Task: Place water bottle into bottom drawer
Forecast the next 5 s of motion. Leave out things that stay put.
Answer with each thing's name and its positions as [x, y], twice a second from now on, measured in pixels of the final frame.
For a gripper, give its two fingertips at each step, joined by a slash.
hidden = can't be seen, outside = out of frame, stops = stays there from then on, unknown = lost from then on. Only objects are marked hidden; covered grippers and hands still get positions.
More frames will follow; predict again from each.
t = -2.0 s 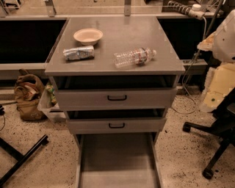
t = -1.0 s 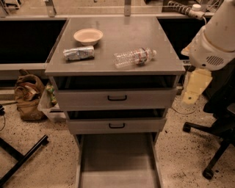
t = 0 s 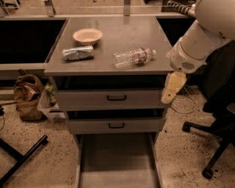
clear plastic water bottle: [134, 58] [134, 58] [134, 58] [134, 58] [134, 58] [134, 58] [134, 58] [134, 59] [137, 60] [140, 64] [140, 76]
robot gripper with yellow fingers: [165, 101]/[167, 55] [161, 95]/[161, 50] [153, 83]/[151, 40] [145, 78]/[142, 39] [137, 73]/[134, 37] [134, 73]/[131, 39] [131, 73]/[128, 47] [129, 70]/[128, 50] [131, 69]/[131, 52] [132, 72]/[135, 55] [130, 84]/[133, 67]

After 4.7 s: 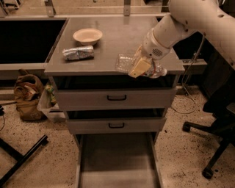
clear plastic water bottle: [140, 67] [139, 81] [137, 91] [135, 99] [130, 118] [121, 129] [115, 135] [113, 137] [115, 141] [117, 143] [114, 142]
robot gripper with yellow fingers: [131, 75]/[134, 57] [129, 89]/[132, 71] [127, 99]/[130, 82] [125, 107]/[128, 91] [120, 124]/[124, 110] [112, 136]/[115, 122] [107, 141]/[111, 127] [104, 143]/[108, 129] [107, 147]/[111, 133] [109, 149]/[112, 135] [106, 147]/[110, 135]

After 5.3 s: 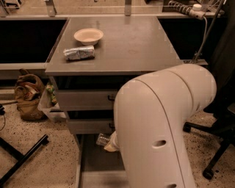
clear plastic water bottle: [113, 144] [115, 146] [120, 152] [120, 153] [119, 155] [119, 158] [119, 160] [119, 165] [117, 168] [118, 171] [118, 170]
robot gripper with yellow fingers: [105, 148]/[110, 137] [107, 150]/[112, 139] [112, 154]/[117, 146] [112, 156]/[117, 147] [112, 157]/[117, 149] [112, 159]/[117, 152] [111, 161]/[117, 154] [111, 165]/[117, 159] [110, 169]/[116, 162] stops

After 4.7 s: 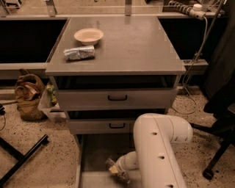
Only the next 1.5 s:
clear plastic water bottle: [118, 171] [118, 170] [117, 168] [117, 165]
robot gripper with yellow fingers: [110, 170]/[116, 164] [110, 169]/[116, 163] [108, 171]/[118, 161] [107, 174]/[119, 157]

